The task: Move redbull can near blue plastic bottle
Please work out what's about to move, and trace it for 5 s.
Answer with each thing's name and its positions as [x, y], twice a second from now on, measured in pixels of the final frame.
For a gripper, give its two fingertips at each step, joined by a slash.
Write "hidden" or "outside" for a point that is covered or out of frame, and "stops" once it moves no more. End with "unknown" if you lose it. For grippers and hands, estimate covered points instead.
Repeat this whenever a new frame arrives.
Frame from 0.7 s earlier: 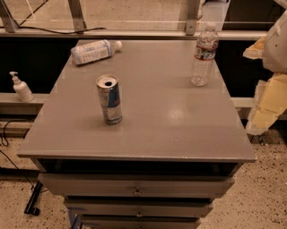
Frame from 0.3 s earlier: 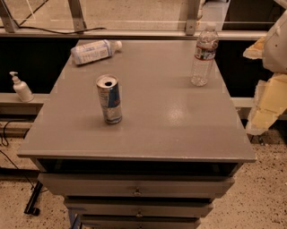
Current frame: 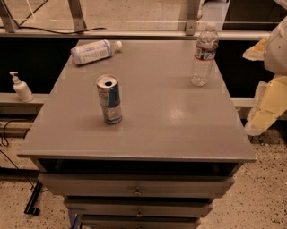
redbull can: [110, 99] [110, 99] [110, 99] [110, 99] [110, 99] [110, 99] [110, 99] [110, 99] [109, 99] [114, 94] [120, 85]
robot gripper: [249, 132]/[243, 56] [228, 140]/[228, 70] [204, 139]/[210, 73] [185, 135]/[196, 72] [179, 134]/[194, 74] [146, 129]/[166, 74] [113, 124]/[138, 73] [99, 124]/[122, 81] [92, 113]/[110, 89] [101, 99]/[109, 86] [107, 88]/[115, 76]

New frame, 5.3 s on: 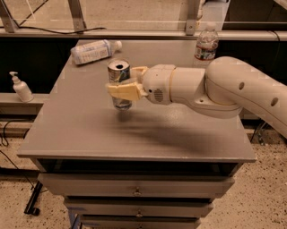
redbull can: [121, 85] [116, 74] [113, 63] [111, 51] [109, 39] [107, 44] [107, 45] [109, 44] [112, 44] stops
robot gripper: [107, 88]/[115, 76] [103, 78]/[111, 66] [101, 66]/[109, 55] [99, 53]/[107, 44] [97, 41]/[106, 33] [96, 45]/[104, 37] [96, 45]/[105, 38] [99, 46]/[108, 39] [103, 48]/[111, 41] [97, 58]/[123, 37] [105, 69]/[137, 40]

